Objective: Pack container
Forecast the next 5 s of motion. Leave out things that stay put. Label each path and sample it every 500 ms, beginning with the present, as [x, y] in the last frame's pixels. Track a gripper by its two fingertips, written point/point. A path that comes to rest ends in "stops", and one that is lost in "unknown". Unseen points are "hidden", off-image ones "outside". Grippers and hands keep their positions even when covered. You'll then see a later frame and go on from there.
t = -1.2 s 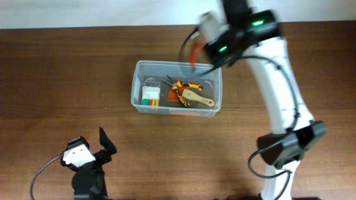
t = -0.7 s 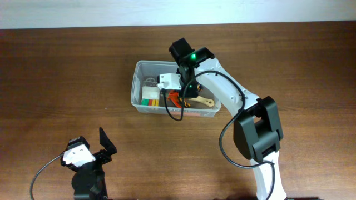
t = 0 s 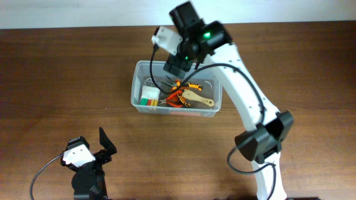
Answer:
robot's right gripper: [169, 70]/[180, 44] [172, 40]/[200, 17] [191, 35]/[224, 16] [267, 64]/[309, 53] [252, 136]/[284, 130] [242, 149]/[269, 143] [240, 152]/[266, 146] stops

